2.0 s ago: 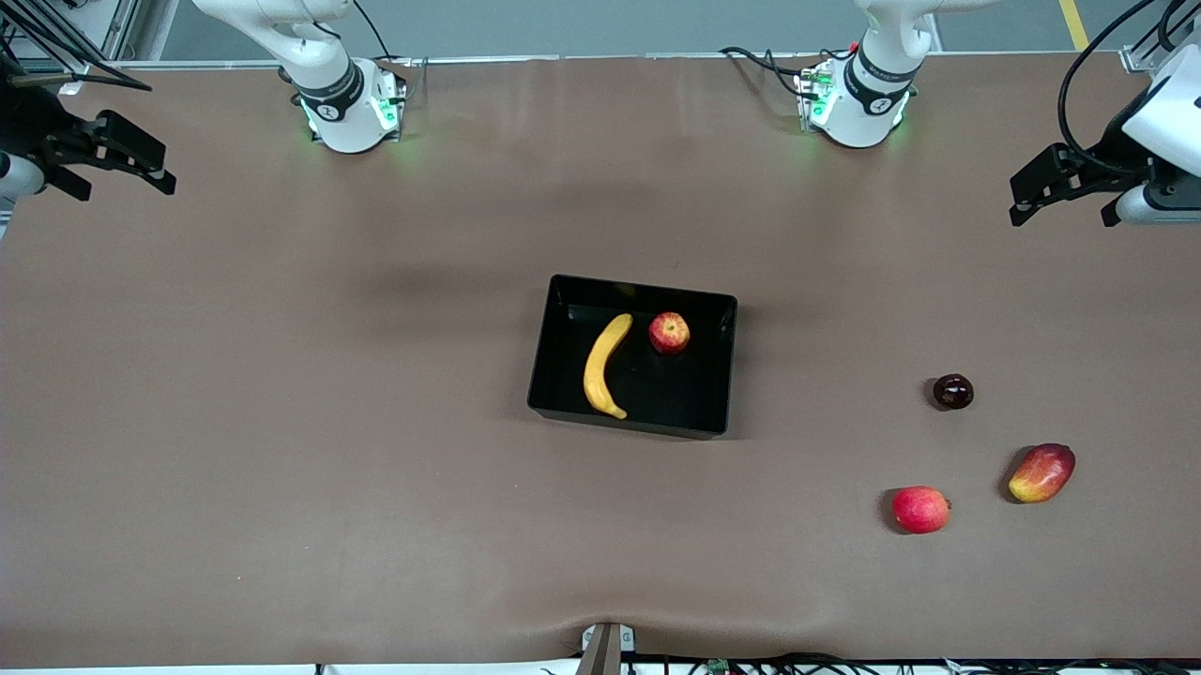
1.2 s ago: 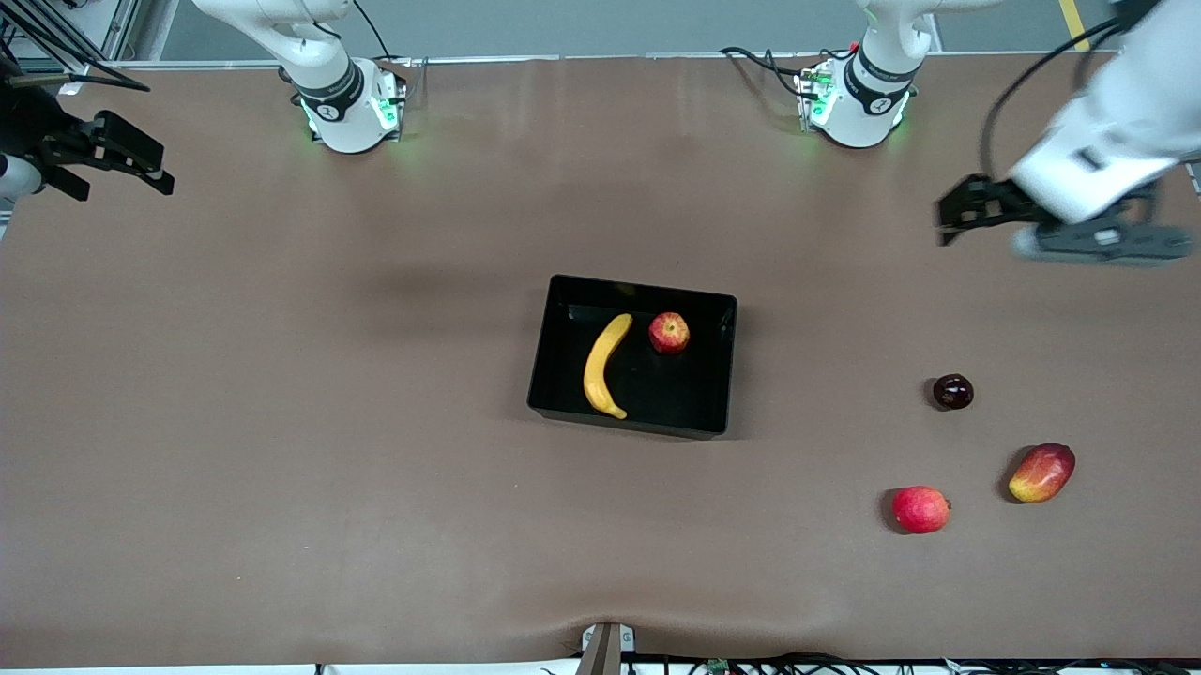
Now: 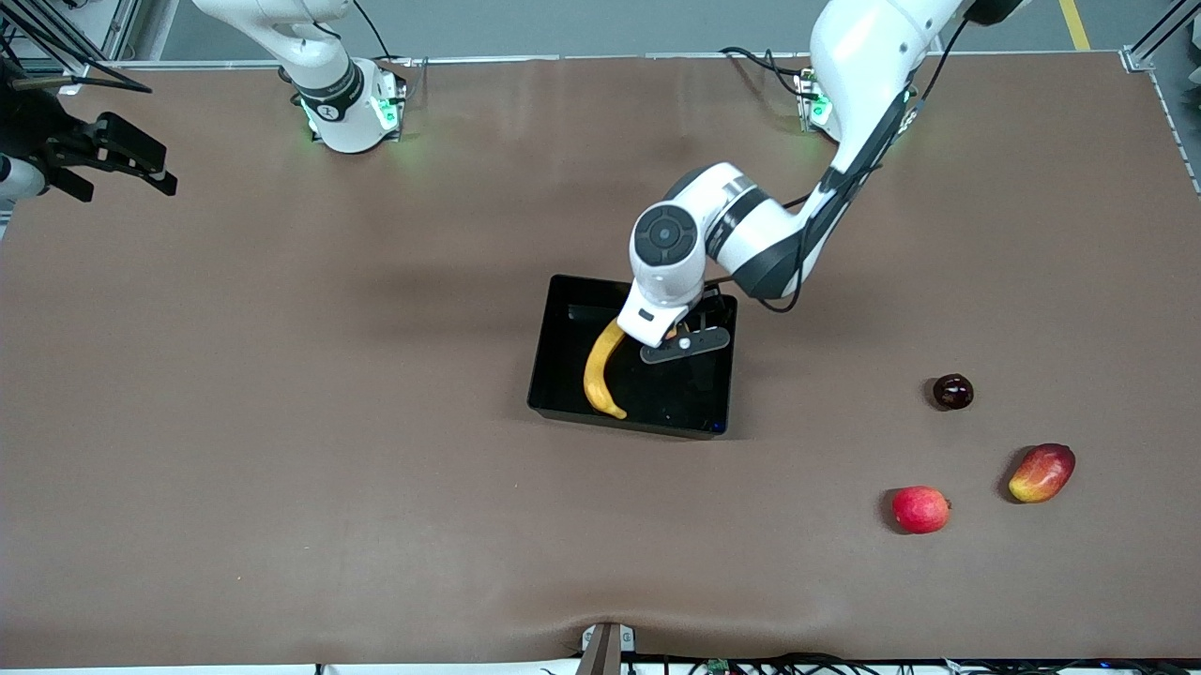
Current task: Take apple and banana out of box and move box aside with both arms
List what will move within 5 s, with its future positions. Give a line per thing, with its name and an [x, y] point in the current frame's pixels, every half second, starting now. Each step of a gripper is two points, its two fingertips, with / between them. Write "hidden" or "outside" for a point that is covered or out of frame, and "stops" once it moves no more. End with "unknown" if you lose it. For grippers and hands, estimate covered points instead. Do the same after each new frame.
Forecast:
red apple: [670, 332] [670, 332] [671, 333] [696, 344] [828, 381] [932, 413] [978, 441] [978, 456] stops
robot's left gripper: [648, 326]/[700, 314] [638, 337]/[686, 324] [650, 339]/[683, 329] [668, 351]/[707, 341] [806, 389]/[850, 377] [908, 414]/[950, 408] [965, 441]/[1005, 444] [956, 457]/[994, 462] [961, 465]/[1016, 472] [888, 428]/[949, 436] [674, 366]/[730, 374]
robot's right gripper: [96, 194]/[173, 188] [97, 196]/[174, 189] [100, 201]/[176, 195] [105, 207]/[180, 200] [123, 214]/[194, 209] [113, 216]/[183, 212] [91, 214]/[160, 214] [96, 226]/[163, 226] [140, 280]/[203, 279] [175, 322]/[233, 322] [228, 336]/[283, 338]

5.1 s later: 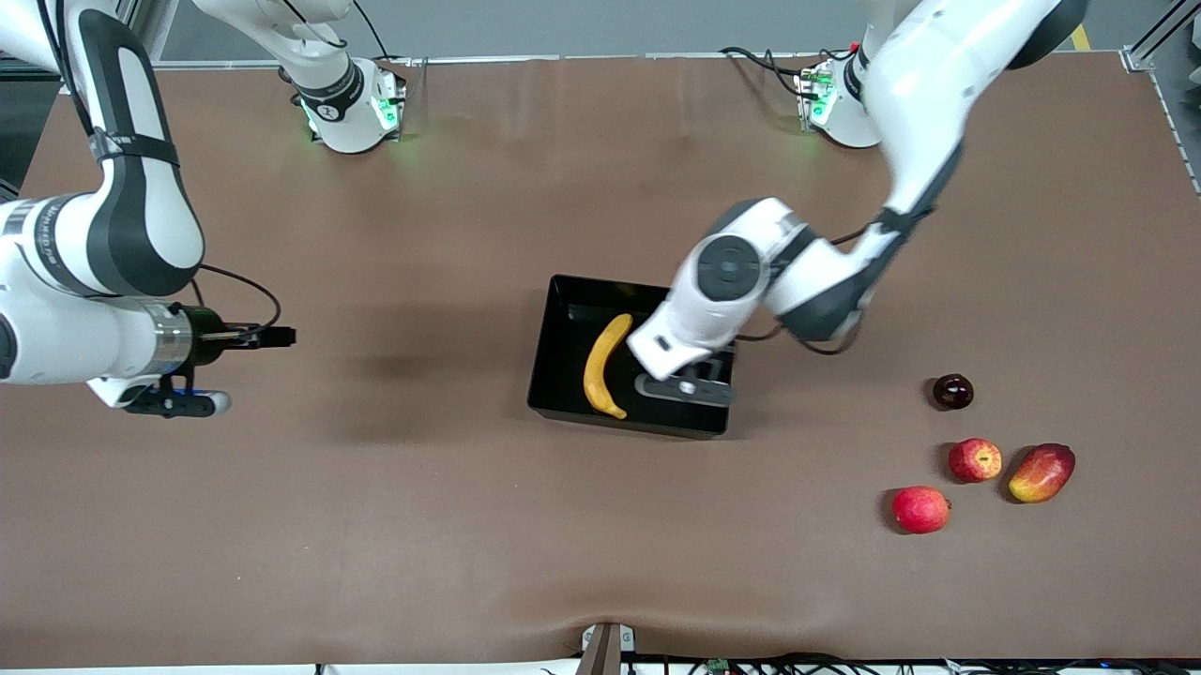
yellow banana: [604, 366] [604, 362] [604, 358] [607, 355] [628, 361] [649, 367] [693, 377] [802, 397] [872, 413] [907, 424] [908, 422]
black box: [632, 356] [632, 356] [632, 356] [632, 356] [632, 356] [632, 356] [632, 356] [632, 356] [629, 355] [615, 354] [532, 364]
robot's left gripper: [648, 359]/[702, 367] [591, 357]/[640, 359] [579, 354]/[622, 355] [585, 358]/[607, 359] [580, 364]/[603, 365] [593, 372]/[618, 372] [672, 380]/[699, 380] [793, 401]/[820, 408] [860, 413]/[885, 421] [885, 423]/[909, 431] [880, 419]/[927, 435]
robot's right gripper: [237, 334]/[291, 336] [288, 326]/[336, 333] [365, 324]/[416, 334] [414, 319]/[465, 329] [434, 320]/[486, 329] [435, 320]/[486, 328] [483, 328]/[533, 336] [506, 350]/[555, 354] [526, 353]/[543, 354] [527, 355]/[530, 356] [431, 352]/[434, 353]

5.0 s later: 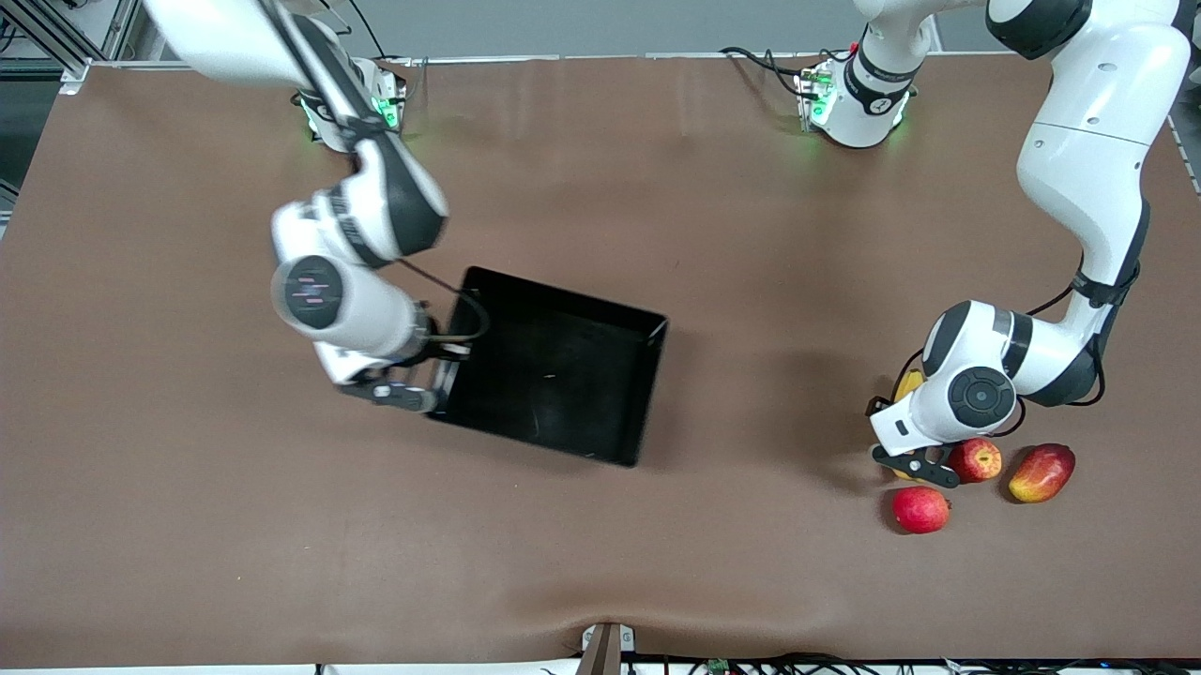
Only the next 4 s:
black box: [548, 366] [389, 345] [303, 332] [276, 336] stops
robot's left gripper: [881, 419]/[925, 434] [886, 427]/[942, 446] [931, 433]/[1001, 451] [981, 400]/[1058, 408] [1009, 343]/[1094, 348] [1002, 277]/[1086, 280] [1002, 260]/[1086, 263] stops
robot's right gripper: [444, 353]/[448, 354] [286, 343]/[290, 344] [205, 341]/[208, 341] [186, 351]/[189, 351] [187, 353]/[190, 352] [174, 345]/[193, 342] [68, 398]/[129, 375] [76, 326]/[144, 320] [78, 218]/[157, 211]

